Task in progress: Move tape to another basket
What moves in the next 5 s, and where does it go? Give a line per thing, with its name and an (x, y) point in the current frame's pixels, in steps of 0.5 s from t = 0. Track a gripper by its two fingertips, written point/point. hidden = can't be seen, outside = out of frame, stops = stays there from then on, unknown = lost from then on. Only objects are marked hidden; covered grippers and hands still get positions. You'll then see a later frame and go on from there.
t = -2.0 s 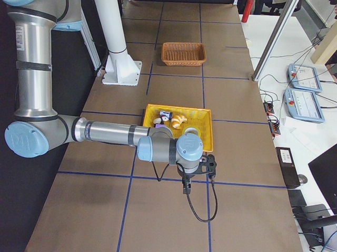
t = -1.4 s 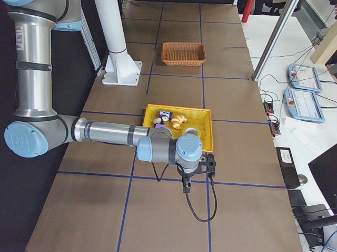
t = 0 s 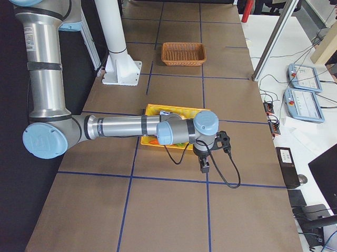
yellow tape roll: hidden hidden hidden (191, 135) (191, 135) (191, 135) (191, 135) (191, 135) (193, 130) (194, 126) (195, 112)
robot's right gripper: (198, 152)/(202, 169) (203, 136)/(206, 152) (201, 125)/(202, 140) (198, 128)/(199, 141) (196, 131)/(196, 144) (191, 133)/(191, 147) (188, 136)/(188, 148) (188, 136)/(188, 147) (190, 138)/(190, 142) (192, 134)/(192, 137) (197, 120)/(196, 123)

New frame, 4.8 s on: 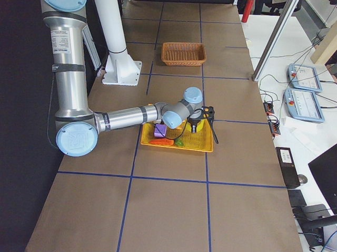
yellow tape roll: (195, 124) (195, 95) (193, 71) (185, 56) (178, 41) (173, 33) (169, 28) (165, 24) (163, 25) (160, 26) (159, 27)
robot's left gripper: outside outside outside (192, 11)/(192, 11) (187, 23)/(189, 22) (183, 28)/(187, 23) (178, 23)/(184, 13) (173, 18)/(180, 7) (166, 21)/(174, 10) (162, 23)/(170, 12) (161, 24)/(169, 13)
robot's right gripper: (194, 128)/(194, 131) (196, 101)/(196, 104) (189, 70)/(188, 73) (183, 55)/(182, 58) (176, 47)/(174, 50) (170, 39)/(169, 42) (167, 32)/(166, 35) (163, 31)/(162, 33) (159, 31)/(158, 34) stops

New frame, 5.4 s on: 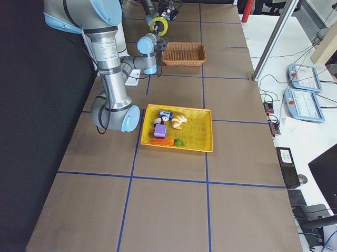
yellow tape roll: (159, 26) (159, 24) (160, 22) (163, 22) (169, 29) (175, 36) (180, 43) (186, 50) (185, 52) stops
robot's left gripper: (161, 24)/(168, 14) (163, 20)/(164, 19) (163, 19)/(164, 18) (168, 18)/(168, 18) (173, 28)/(173, 28) (178, 38)/(178, 37) (183, 44)/(183, 44) (187, 52)/(187, 52) (185, 56)/(185, 56) (184, 56)/(184, 56) (183, 47)/(181, 53)
robot's right gripper: (158, 32)/(157, 35) (159, 30)/(157, 38) (161, 27)/(157, 40) (162, 28)/(158, 41) (169, 35)/(168, 50) (176, 55)/(176, 69) (186, 74)/(187, 87) (194, 87)/(196, 99) (196, 93)/(200, 105) stops

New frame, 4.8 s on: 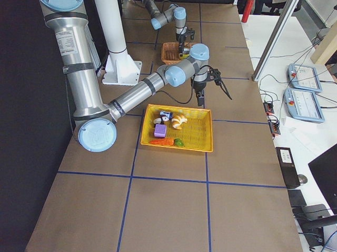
robot's left gripper: (184, 52)/(183, 56) (183, 39)/(181, 46) (188, 22)/(187, 27) (193, 8)/(191, 12) outside/(193, 3) outside stops
robot's right gripper: (196, 93)/(200, 105) (195, 100)/(199, 113) (193, 124)/(198, 139) (190, 156)/(195, 174) (190, 165)/(192, 184) (189, 163)/(191, 182) (190, 161)/(191, 180) (190, 159)/(192, 178) (190, 159)/(191, 178) (187, 162)/(188, 181) (184, 165)/(184, 185)

